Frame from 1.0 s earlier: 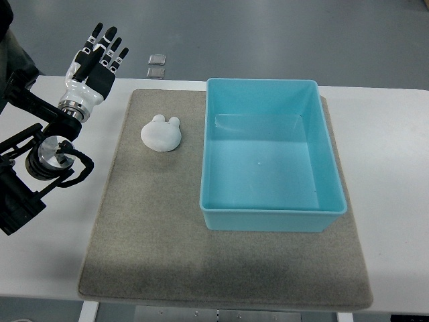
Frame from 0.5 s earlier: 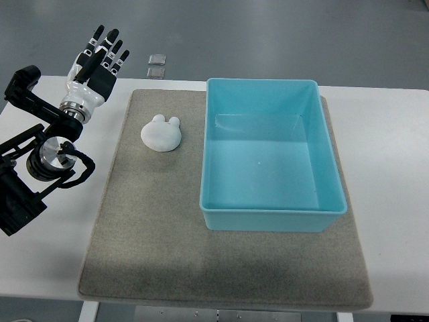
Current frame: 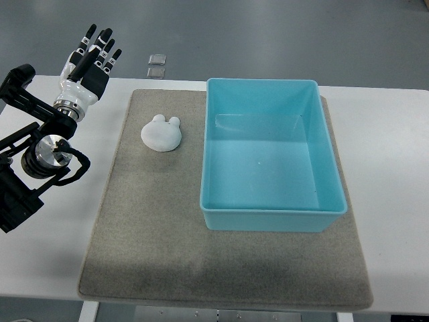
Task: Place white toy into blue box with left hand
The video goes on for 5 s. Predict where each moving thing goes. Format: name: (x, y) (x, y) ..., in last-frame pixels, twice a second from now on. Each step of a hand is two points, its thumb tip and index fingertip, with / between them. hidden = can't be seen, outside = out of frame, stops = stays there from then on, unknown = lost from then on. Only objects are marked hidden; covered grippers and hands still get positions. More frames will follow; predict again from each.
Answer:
white plush toy: (161, 134) (161, 134) (161, 134) (161, 134) (161, 134) (161, 134) (161, 134) (161, 134) (163, 132) (160, 126) (147, 86)
black and white robot hand: (109, 30)/(94, 26) (112, 32)/(97, 22) (120, 31)/(103, 13) (126, 51)/(109, 13) (138, 101)/(134, 49) (146, 141)/(161, 87) (148, 153)/(171, 101) (150, 154)/(175, 109) (157, 151)/(178, 120) (158, 139)/(173, 119) (150, 100)/(154, 76)

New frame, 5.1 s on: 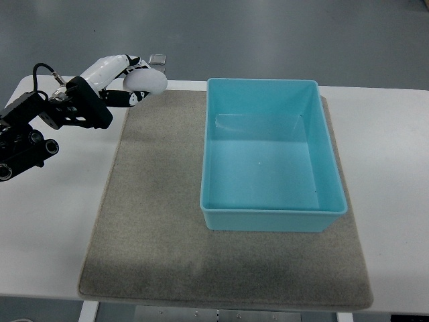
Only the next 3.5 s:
white plush toy: (145, 80) (202, 107) (258, 133) (261, 156) (257, 169) stops
black and white robot hand: (148, 93)/(151, 69) (201, 121)/(211, 95) (254, 148)/(271, 121) (260, 144)/(276, 91) (221, 93)/(220, 43) (143, 16)/(116, 6) (109, 28)/(91, 28) (98, 32)/(83, 36)

